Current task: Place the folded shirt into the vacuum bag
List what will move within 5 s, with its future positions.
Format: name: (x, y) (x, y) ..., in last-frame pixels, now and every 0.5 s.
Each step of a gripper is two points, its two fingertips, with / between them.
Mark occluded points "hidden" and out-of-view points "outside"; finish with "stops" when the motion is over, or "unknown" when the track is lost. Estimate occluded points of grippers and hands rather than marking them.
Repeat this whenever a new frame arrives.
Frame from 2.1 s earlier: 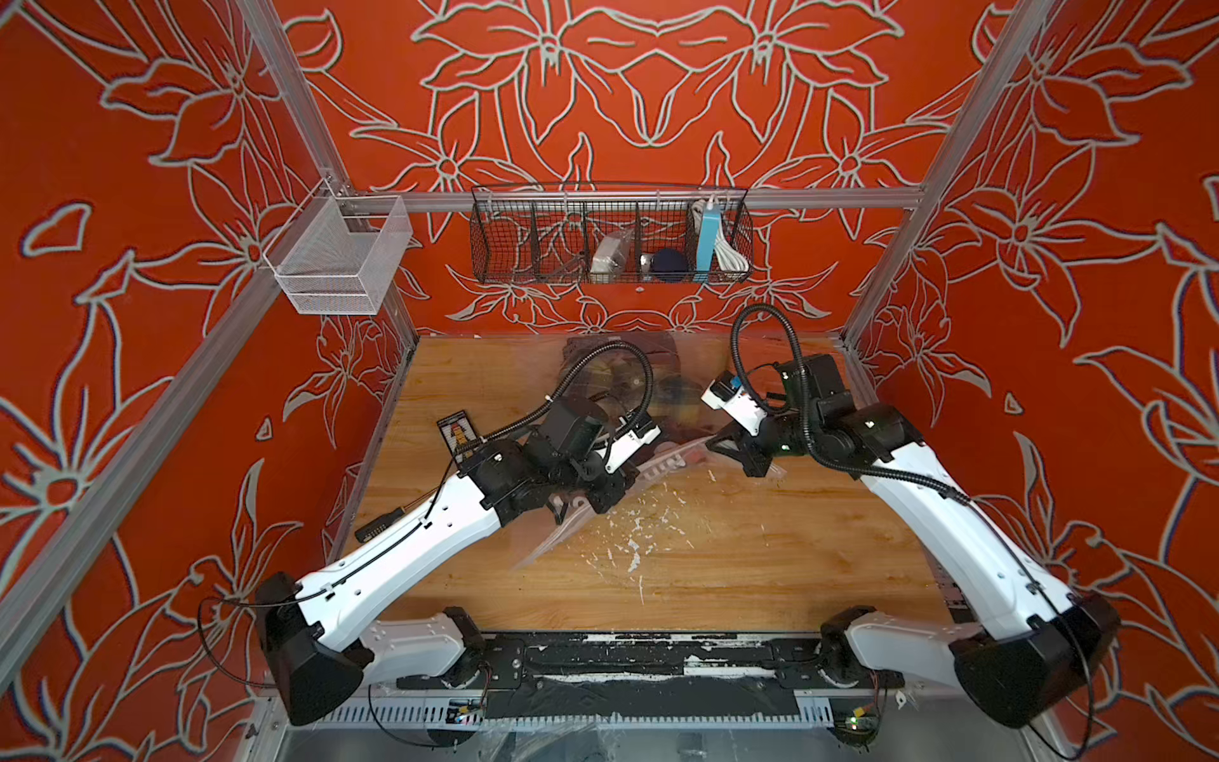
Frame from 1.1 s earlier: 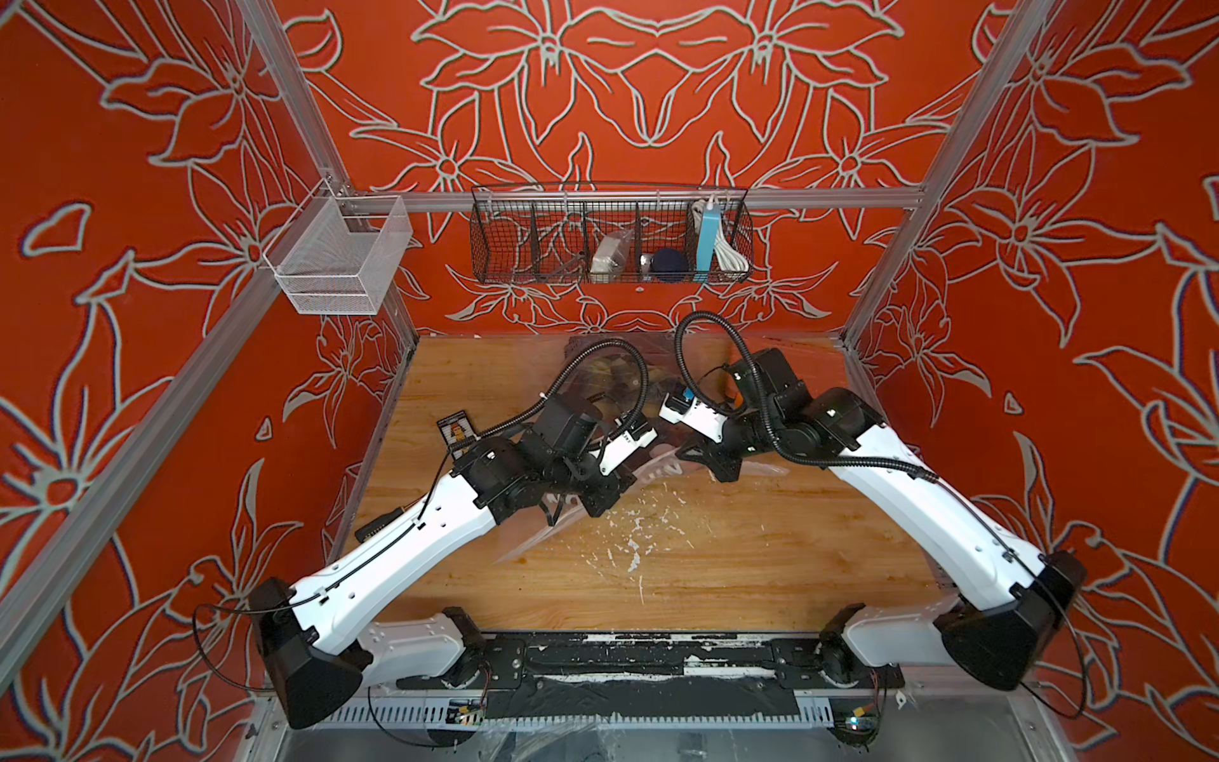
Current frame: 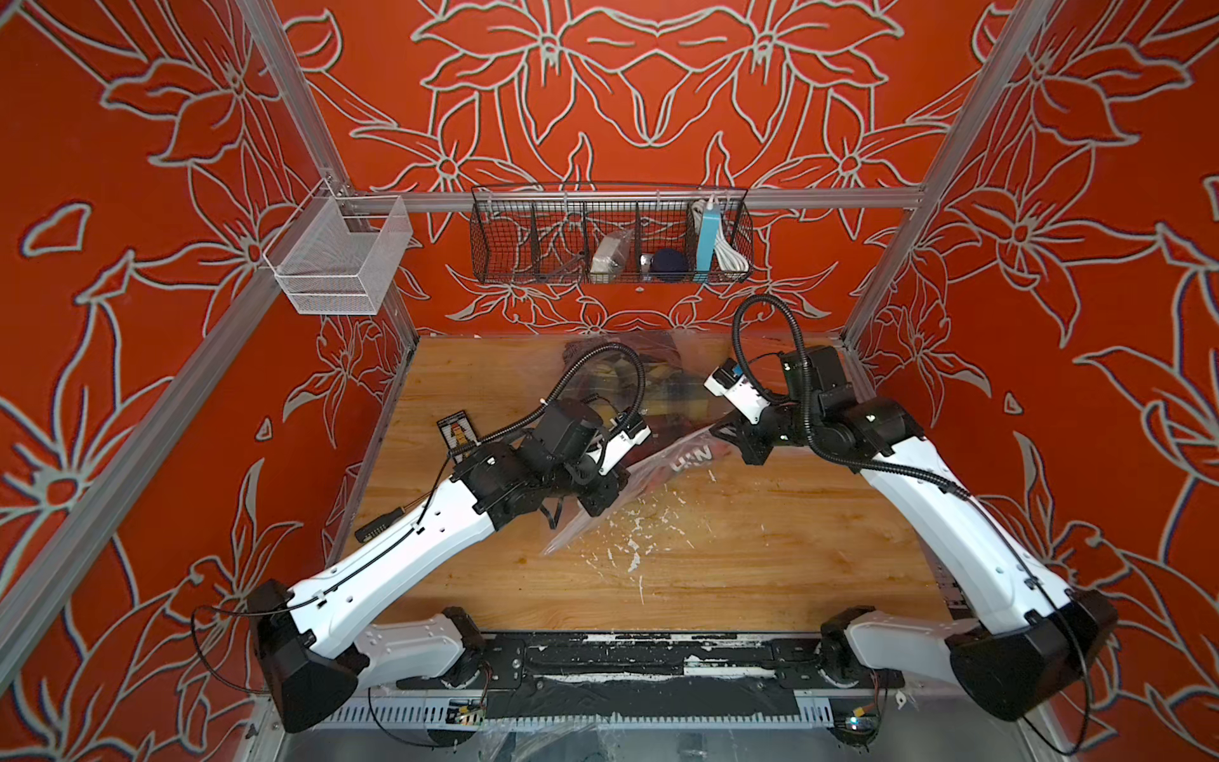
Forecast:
left gripper: (627, 474)/(630, 480) (621, 480)/(625, 485) (621, 480)/(624, 486) (622, 478)/(626, 483) (617, 477)/(621, 482) (611, 478)/(615, 484) (609, 478)/(613, 484) (604, 484)/(608, 490) (589, 493)/(593, 499) (579, 504)/(584, 512) (579, 509)/(584, 519)
right gripper: (710, 429)/(712, 434) (699, 442)/(701, 449) (682, 450)/(683, 457) (672, 448)/(673, 453) (686, 429)/(688, 435) (698, 414)/(700, 420) (703, 410)/(705, 415) (707, 419)/(709, 425) (717, 413)/(719, 421) stops

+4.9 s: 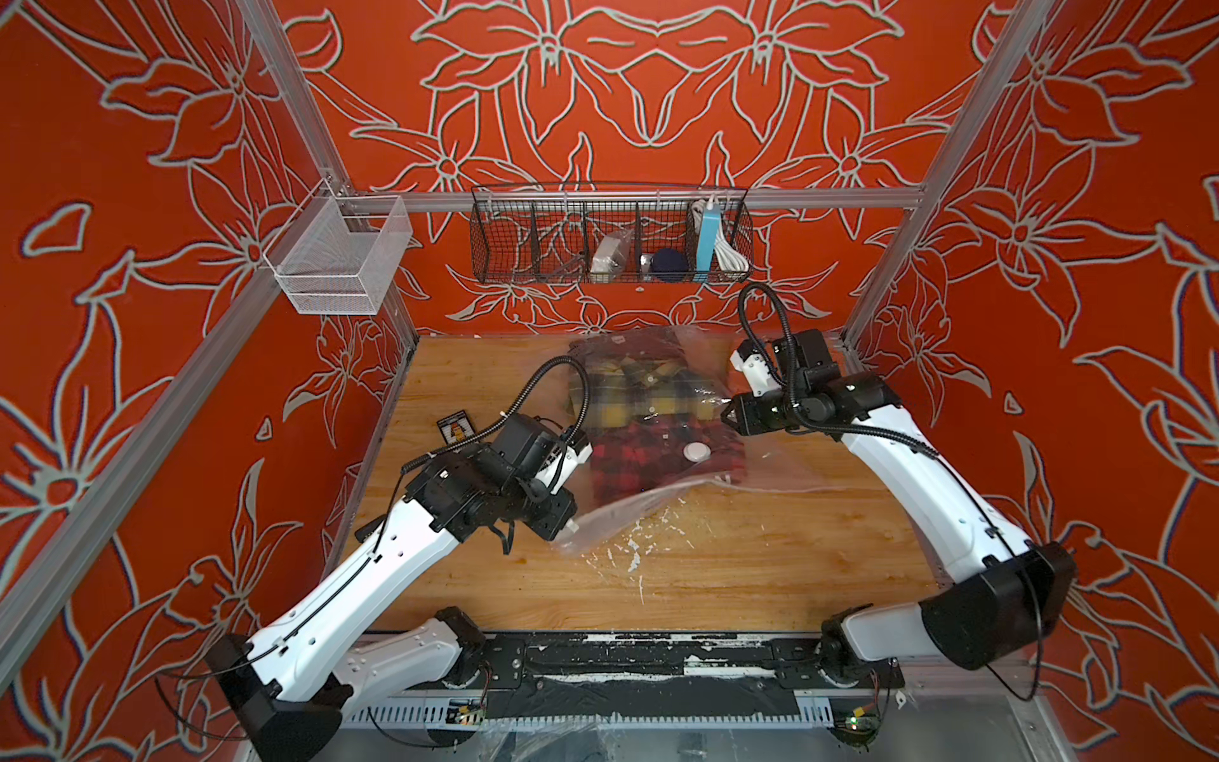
clear plastic vacuum bag: (663, 427) (667, 476) (660, 476) (654, 476) stops
left gripper: (571, 512)/(577, 522) (609, 495)/(609, 509) (608, 495)/(606, 508) (606, 494)/(603, 507) (604, 503)/(600, 516) (590, 492)/(586, 507) (577, 481)/(573, 495) (568, 459)/(564, 476) (537, 451)/(535, 471) (516, 450)/(516, 469) (511, 447)/(512, 469)
right gripper: (722, 410)/(722, 419) (726, 453)/(728, 469) (710, 462)/(711, 477) (695, 470)/(695, 486) (689, 471)/(689, 484) (668, 473)/(666, 488) (668, 454)/(668, 468) (697, 429)/(705, 448) (775, 423)/(777, 444) (775, 442)/(777, 463) (771, 441)/(773, 465)

